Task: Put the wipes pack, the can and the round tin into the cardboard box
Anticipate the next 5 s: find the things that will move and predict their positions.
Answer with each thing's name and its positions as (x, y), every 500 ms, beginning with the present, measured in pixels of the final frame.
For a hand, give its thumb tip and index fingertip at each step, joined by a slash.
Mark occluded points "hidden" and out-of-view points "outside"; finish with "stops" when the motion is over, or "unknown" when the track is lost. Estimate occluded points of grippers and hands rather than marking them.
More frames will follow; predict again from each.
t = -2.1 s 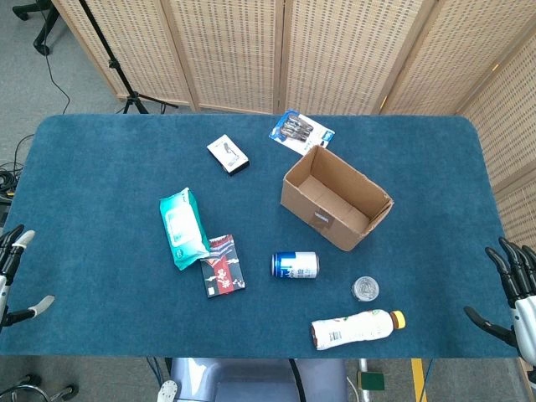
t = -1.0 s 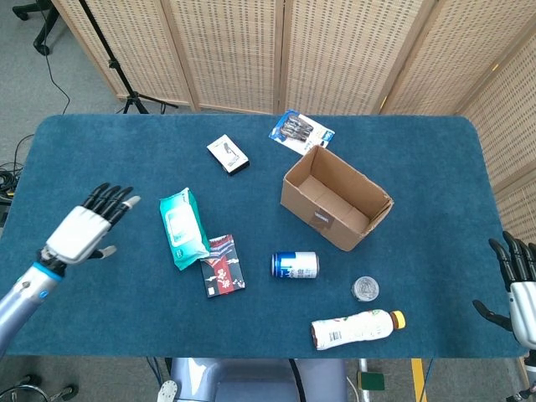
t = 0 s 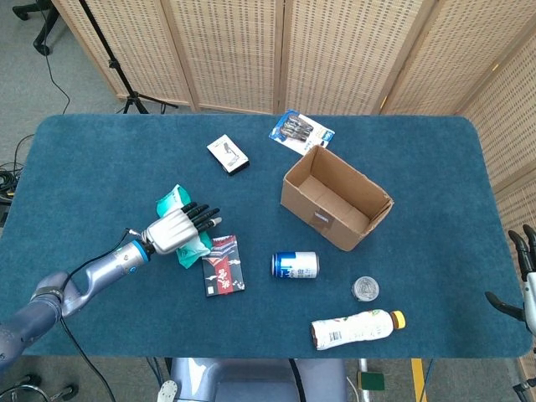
teal wipes pack: (183, 226) (182, 217) (214, 176) (297, 162) (325, 175) (327, 188) (325, 188) (327, 192) stops
left robot hand: (189, 244)/(221, 219) (186, 236)/(208, 221) (219, 204)/(244, 184) (308, 192)/(330, 170) (341, 197)/(364, 174) (329, 190)/(362, 153) (224, 184)/(247, 127) (111, 227)/(101, 162) (86, 246)/(66, 181) (84, 250)/(64, 184) (85, 251)/(66, 186)
right robot hand: (486, 293)/(509, 231) (486, 295)/(510, 233) (487, 295)/(512, 233) (492, 294)/(518, 231) (497, 292)/(525, 229) (493, 291)/(518, 229) (477, 291)/(495, 228) (423, 304)/(409, 246) (356, 303)/(318, 257) (309, 291)/(273, 255) (281, 271)/(255, 241)

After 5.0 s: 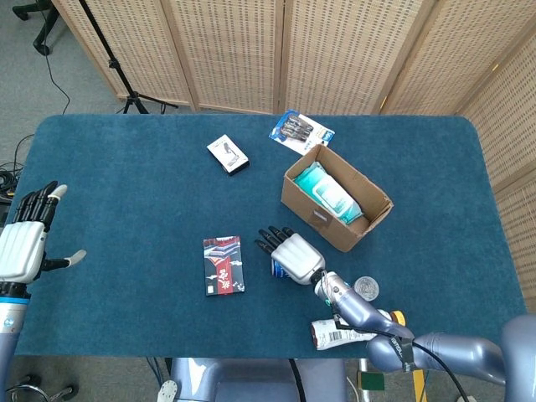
blue and white can: (295, 265) (294, 266) (270, 268) (288, 219) (320, 175) (332, 179) (321, 203) stops
left robot hand: (85, 251)/(66, 186) (85, 251)/(67, 186) (87, 253)/(70, 187) (89, 254)/(72, 188) (89, 255)/(73, 188) (89, 255)/(72, 188) (89, 255)/(73, 189) (91, 256)/(76, 189) (95, 257)/(80, 191) (96, 258)/(84, 192) (99, 260)/(88, 194)
right robot hand: (281, 271)/(255, 241) (291, 276)/(276, 250) (280, 282)/(254, 251) (290, 237)/(279, 197) (314, 195)/(321, 151) (325, 194)/(337, 150) (321, 206)/(328, 145) (310, 221)/(300, 156) (339, 286)/(307, 262) (358, 291)/(328, 264) (364, 296)/(339, 273)

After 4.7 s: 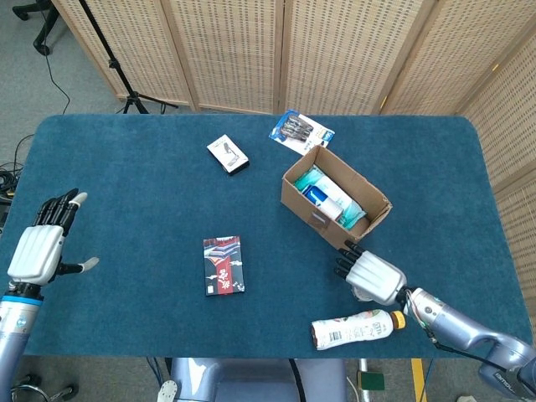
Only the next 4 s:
round silver tin: (365, 289) (365, 289) (365, 289) (360, 289) (368, 284) (381, 267) (358, 220) (327, 189) (326, 189)
left robot hand: (98, 259)/(86, 193) (100, 260)/(89, 195) (101, 260)/(92, 196) (102, 260)/(93, 196) stops
right robot hand: (362, 295)/(335, 270) (365, 297)/(342, 274) (366, 298)/(346, 276) (361, 298)/(344, 279) (371, 293)/(353, 275) (388, 279)/(368, 258) (366, 235)/(347, 207) (332, 204)/(316, 171) (333, 203)/(314, 168)

